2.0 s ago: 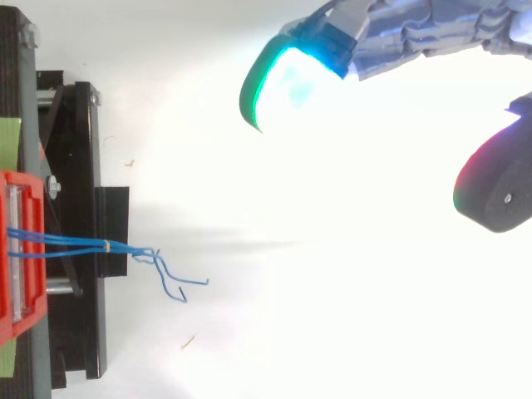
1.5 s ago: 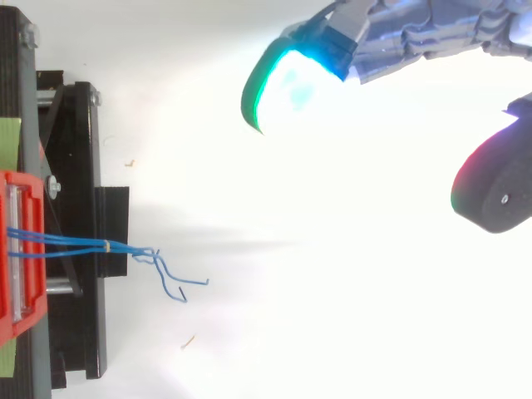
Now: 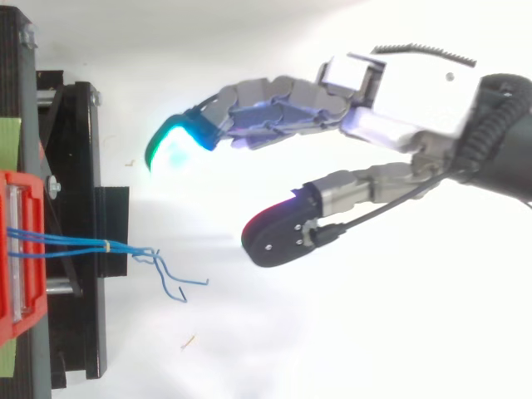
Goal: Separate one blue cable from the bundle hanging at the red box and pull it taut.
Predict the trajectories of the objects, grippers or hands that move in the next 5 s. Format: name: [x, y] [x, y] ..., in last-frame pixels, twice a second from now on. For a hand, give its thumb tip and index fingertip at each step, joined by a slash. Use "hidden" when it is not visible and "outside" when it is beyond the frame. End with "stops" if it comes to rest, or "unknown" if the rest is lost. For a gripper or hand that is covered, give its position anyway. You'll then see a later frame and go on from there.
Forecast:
blue cable: [108, 244] [108, 244] [108, 244] [107, 245] [106, 244] [108, 245] [111, 246] [115, 247] [123, 243] [131, 242] [136, 246]
blue cable: [111, 247] [111, 247] [111, 247] [109, 247] [108, 246] [110, 247] [114, 249] [118, 250] [127, 246] [134, 245] [137, 248]
blue cable: [99, 250] [99, 250] [99, 250] [99, 250] [99, 250] [100, 250] [104, 251] [107, 251] [117, 246] [128, 245] [133, 249]
robot hand: [240, 249]/[163, 175] [210, 273]/[136, 211] [184, 292]/[114, 240] [167, 301]/[100, 255] [150, 318]/[83, 280] [148, 314]/[86, 289] [145, 295]/[95, 285] [143, 277]/[105, 282] [146, 278]/[119, 279] [149, 285]/[132, 280] [149, 288]/[136, 284]

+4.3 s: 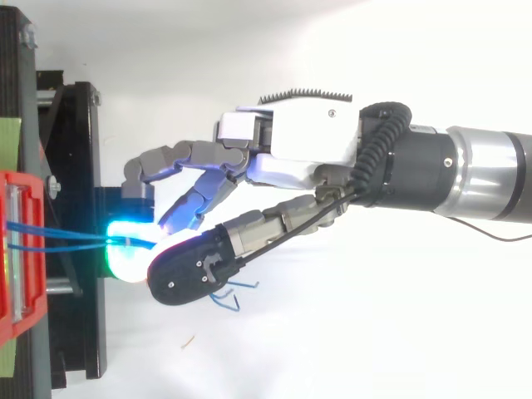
blue cable: [129, 241] [134, 244] [138, 250] [139, 254] [140, 255] [138, 259] [136, 262] [136, 265] stops
blue cable: [132, 244] [136, 247] [139, 253] [140, 256] [141, 257] [141, 262] [139, 264] [134, 268] stops
blue cable: [125, 244] [131, 247] [135, 254] [137, 259] [138, 260] [137, 265] [134, 269] [130, 274] stops
robot hand: [149, 284]/[130, 278] [149, 287]/[134, 282] [156, 301]/[140, 288] [161, 311]/[145, 294] [157, 308]/[148, 297] [162, 316]/[148, 300] [151, 301]/[145, 302] [160, 311]/[143, 302] [165, 323]/[142, 303] [163, 319]/[142, 303] [151, 307]/[143, 304]

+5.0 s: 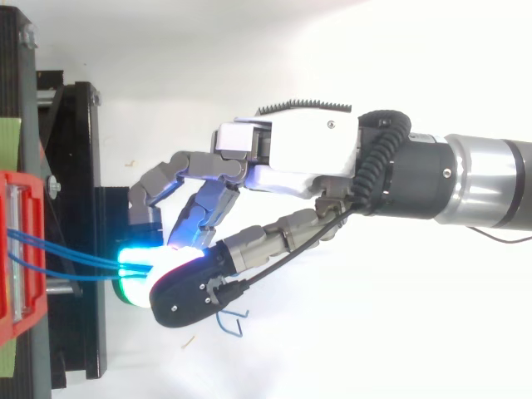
blue cable: [136, 266] [133, 271] [141, 267] [145, 265] [142, 264] [138, 264] [137, 263] [136, 261] [136, 259] [141, 245] [145, 222]
blue cable: [133, 269] [130, 273] [137, 270] [141, 267] [137, 266] [134, 266] [131, 264] [131, 263] [132, 261] [136, 248] [139, 225]
blue cable: [128, 277] [124, 283] [127, 278] [128, 280] [125, 290] [123, 299] [121, 308] [120, 314] [120, 315] [110, 307] [94, 298]
robot hand: [151, 307]/[143, 304] [155, 320]/[144, 305] [150, 307]/[148, 307] [149, 303]/[151, 308] [152, 311]/[152, 308] [156, 320]/[152, 308] [173, 343]/[152, 309] [171, 333]/[150, 309] [143, 292]/[147, 306] [143, 276]/[144, 288] [136, 257]/[139, 264]

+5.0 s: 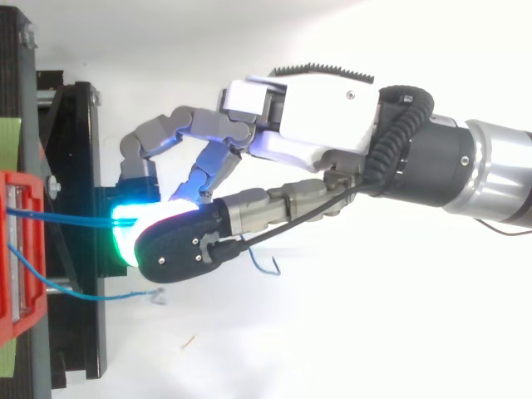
blue cable: [145, 222] [148, 227] [141, 234] [138, 244] [136, 254] [127, 265] [118, 270] stops
blue cable: [139, 225] [140, 229] [136, 236] [133, 246] [130, 256] [121, 273] [113, 284] [112, 282] [112, 286] [110, 287] [108, 287]
blue cable: [94, 298] [96, 299] [96, 299] [97, 304] [98, 308] [99, 318] [99, 325] [98, 322] [97, 318] stops
robot hand: [136, 257]/[139, 264] [139, 255]/[140, 269] [127, 254]/[138, 268] [128, 266]/[139, 275] [129, 279]/[141, 282] [140, 304]/[143, 287] [149, 322]/[145, 289] [153, 327]/[145, 289] [162, 338]/[146, 293] [162, 339]/[145, 295] [159, 335]/[144, 297]

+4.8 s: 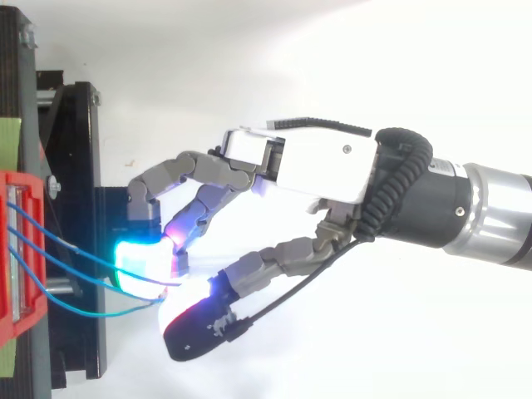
blue cable: [116, 268] [118, 267] [121, 266] [123, 266] [125, 267] [130, 261] [138, 251] [145, 241] [154, 227] [157, 216] [159, 215]
blue cable: [108, 287] [107, 286] [107, 286] [106, 286] [105, 287] [102, 284] [98, 278] [97, 272] [99, 272] stops
blue cable: [96, 315] [95, 314] [94, 313] [94, 311] [94, 310] [93, 308] stops
robot hand: [163, 339]/[144, 297] [154, 329]/[144, 297] [145, 319]/[145, 298] [143, 315]/[146, 299] [145, 316]/[148, 300] [151, 308]/[153, 298] [161, 294]/[162, 295] [169, 278]/[169, 289] [183, 261]/[179, 271] [201, 241]/[192, 258] [210, 231]/[199, 258]

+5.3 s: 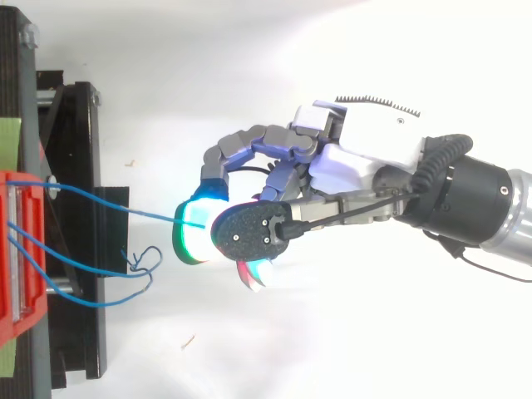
blue cable: [160, 218] [160, 210] [161, 202] [161, 192] [161, 190] [161, 197] [161, 203] stops
robot hand: [210, 233]/[199, 260] [208, 227]/[202, 248] [207, 220]/[204, 233] [206, 211]/[200, 219] [205, 208]/[197, 213] [203, 216]/[196, 218] [203, 223]/[198, 222] stops

